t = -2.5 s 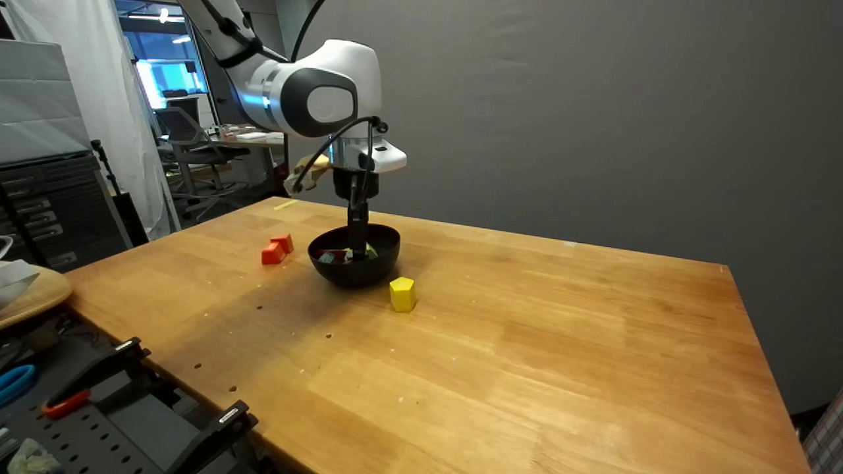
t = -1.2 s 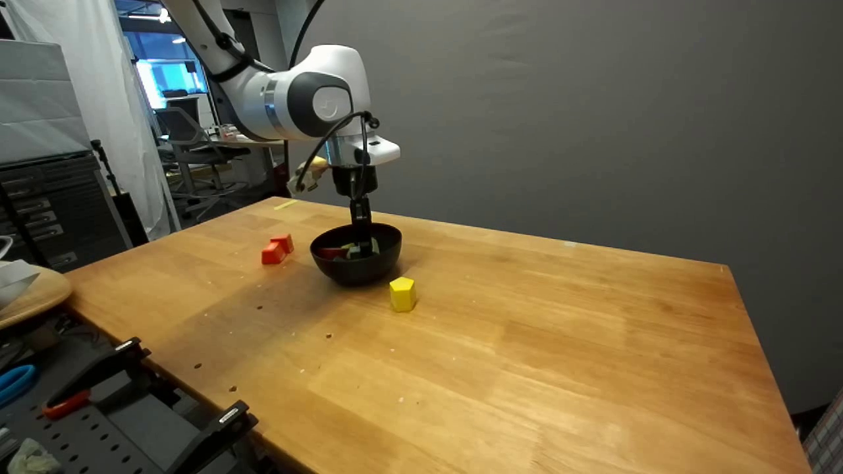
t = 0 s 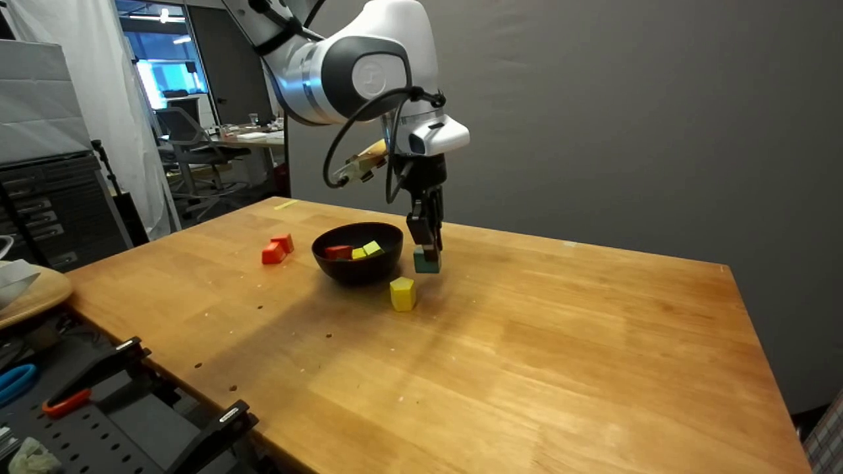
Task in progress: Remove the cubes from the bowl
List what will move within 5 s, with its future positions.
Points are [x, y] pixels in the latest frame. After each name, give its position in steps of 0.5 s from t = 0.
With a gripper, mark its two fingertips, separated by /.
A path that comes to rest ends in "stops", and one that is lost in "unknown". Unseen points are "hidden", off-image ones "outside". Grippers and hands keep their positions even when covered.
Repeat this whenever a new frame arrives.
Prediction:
teal cube: [427, 261] [431, 270] [435, 279] [437, 286] stops
gripper: [433, 262]/[436, 252] [432, 264]/[441, 242] [410, 170]/[414, 143] [397, 178]/[397, 153] [375, 198]/[369, 183] [364, 199]/[341, 181] [365, 209]/[344, 190] [362, 208]/[347, 184] [371, 228]/[350, 206] [374, 253]/[352, 232] [377, 255]/[359, 238]

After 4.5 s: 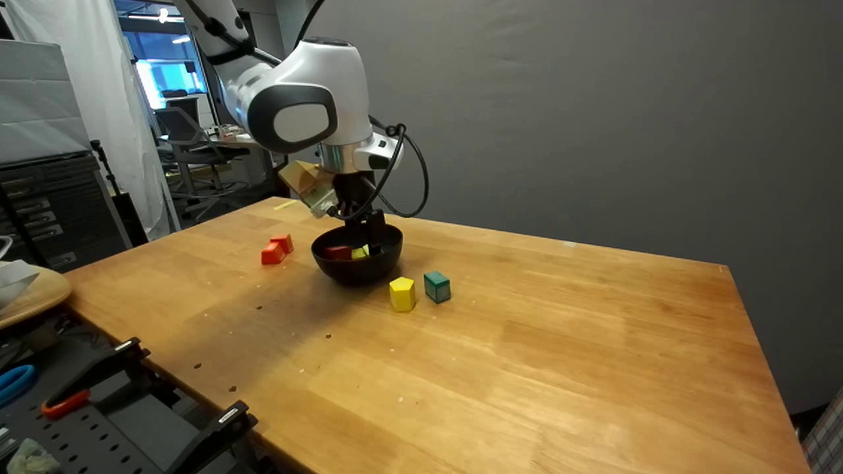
light green cube: [371, 249] [371, 249] [374, 249] [374, 251] [375, 232] [293, 179] [273, 197] [266, 227] [265, 256] [250, 277] [249, 278]
gripper: [374, 254]/[352, 234] [378, 255]/[360, 238] [390, 262]/[373, 245] [387, 263]/[379, 254] [386, 238]/[377, 232] [306, 185]/[297, 179] [279, 202]/[273, 196] [271, 235]/[268, 228] [269, 264]/[269, 256] [276, 254]/[274, 237] [346, 214]/[347, 193]

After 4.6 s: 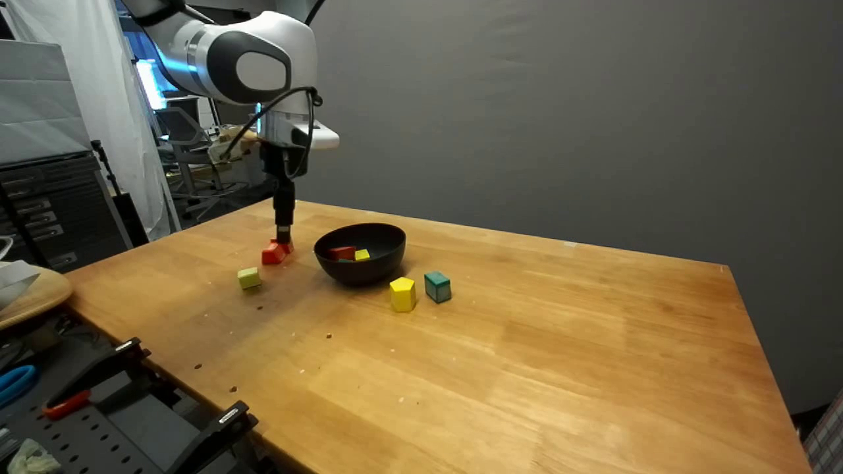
gripper: [284, 242]/[283, 224] [360, 210]/[361, 190] [374, 215]/[373, 202] [360, 232]/[361, 218] [355, 245]/[357, 225] [340, 263]/[342, 250] [342, 262]/[345, 253] [347, 216]/[347, 215] [334, 202]/[334, 196] [337, 250]/[341, 234] [342, 265]/[348, 250]

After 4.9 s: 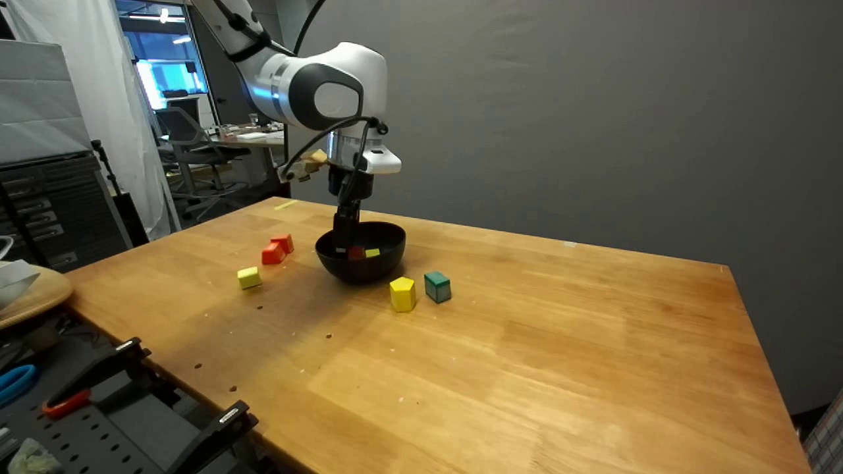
red block: [354, 253] [360, 250] [365, 248] stops
gripper: [342, 265]/[347, 251] [349, 262]/[355, 247] [363, 253]/[368, 241] [367, 258]/[373, 246] [364, 263]/[367, 258] [353, 270]/[359, 256] [368, 269]/[371, 250] [359, 270]/[360, 257] [357, 268]/[358, 259] [361, 227]/[361, 226] [359, 204]/[359, 202]

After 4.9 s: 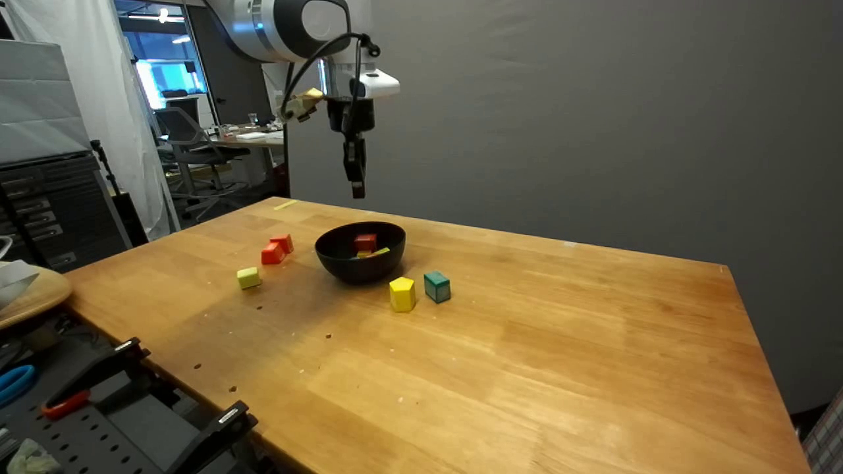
gripper: [360, 199]/[360, 198] [353, 248]/[357, 237] [365, 269]/[373, 250] [373, 269]/[378, 256] [370, 274]/[373, 261] [367, 250]/[368, 245] [354, 217]/[354, 216] [344, 240]/[349, 229] [352, 265]/[365, 245] [356, 267]/[369, 247] [362, 271]/[370, 256]

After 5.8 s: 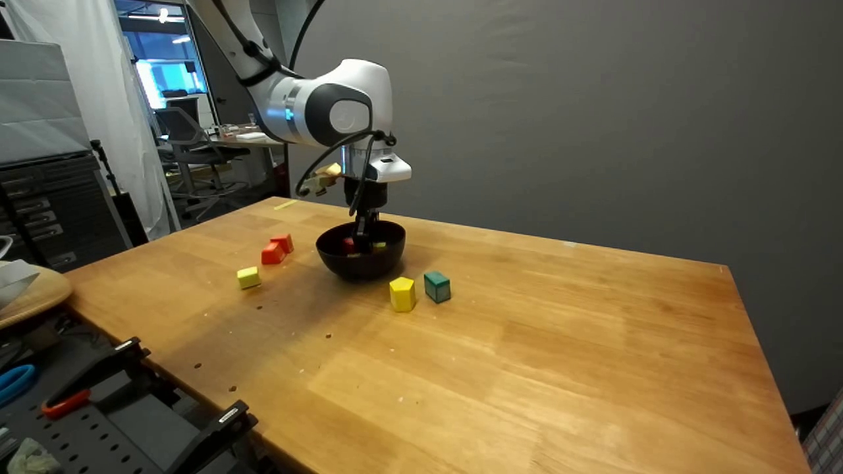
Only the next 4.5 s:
red block: [353, 246] [353, 247] [353, 248] [353, 249] [353, 248] [353, 247] [354, 246] [353, 238] [321, 251] [290, 273]
gripper: [367, 269]/[367, 267] [369, 261]/[370, 259] [362, 260]/[368, 247] [358, 242]/[368, 222] [343, 247]/[354, 230] [347, 251]/[356, 235] [352, 253]/[358, 243] [354, 246]/[360, 236] [326, 237]/[334, 227] [280, 296]/[294, 283]

